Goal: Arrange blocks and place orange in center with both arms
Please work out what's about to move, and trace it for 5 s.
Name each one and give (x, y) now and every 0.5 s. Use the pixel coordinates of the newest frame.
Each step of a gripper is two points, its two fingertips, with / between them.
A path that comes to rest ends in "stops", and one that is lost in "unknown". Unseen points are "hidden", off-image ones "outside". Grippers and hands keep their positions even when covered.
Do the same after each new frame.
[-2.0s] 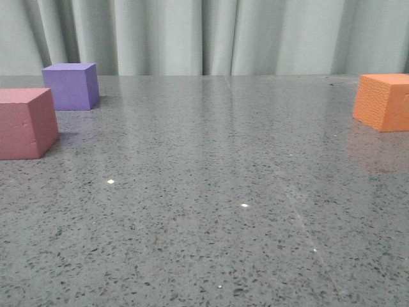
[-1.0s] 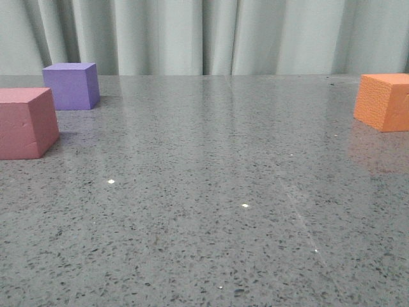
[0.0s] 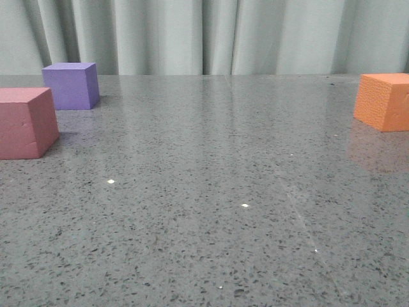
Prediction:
orange block: (392, 102) (392, 102) (392, 102) (392, 102) (392, 102) (390, 100) (368, 82) (300, 47) (265, 68) (229, 89) (207, 102)
robot's right gripper: outside outside (399, 50)/outside (376, 65)/outside (369, 93)/outside (374, 93)/outside (360, 71)/(398, 73) (270, 36)/(311, 39) (193, 64)/(234, 66) (192, 84)/(231, 86) (188, 92)/(231, 92)

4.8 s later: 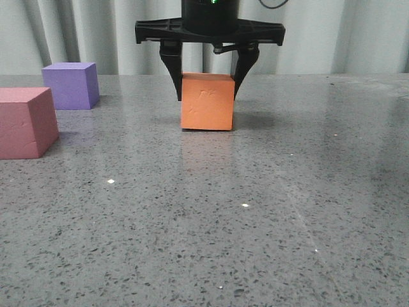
robot's right gripper: (190, 90)/(229, 91) (181, 82)/(231, 84) outside outside outside outside outside outside outside stops

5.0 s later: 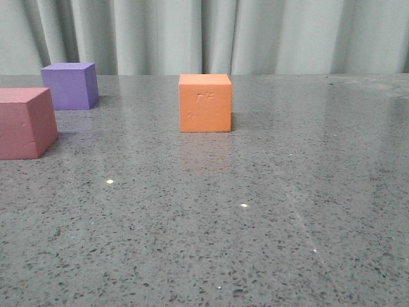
robot's left gripper: outside outside outside outside outside outside outside (185, 11)/(242, 4) (188, 46)/(240, 43) (185, 70)/(235, 69) (183, 80)/(233, 76)

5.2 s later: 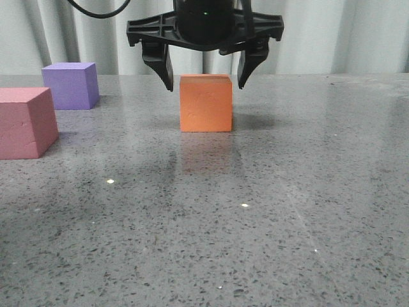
orange block: (206, 103) (206, 103) (197, 78) (137, 28) (56, 21) (26, 42) (34, 42) (40, 58) (45, 69) (45, 74) (49, 92)
robot's left gripper: (182, 80)/(232, 77) (182, 90)/(229, 87) (190, 89)/(221, 88) outside outside (12, 27)/(47, 25) (18, 27)/(52, 25) (28, 47)/(60, 45) (33, 55)/(64, 53) (36, 64)/(67, 61) (40, 81)/(70, 79)

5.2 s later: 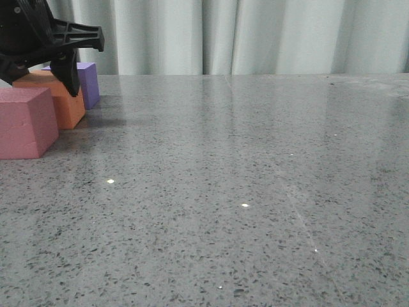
robot's left gripper: (40, 88)/(70, 87) (40, 88)/(77, 86) (36, 79)/(82, 76) outside outside outside outside outside outside outside outside

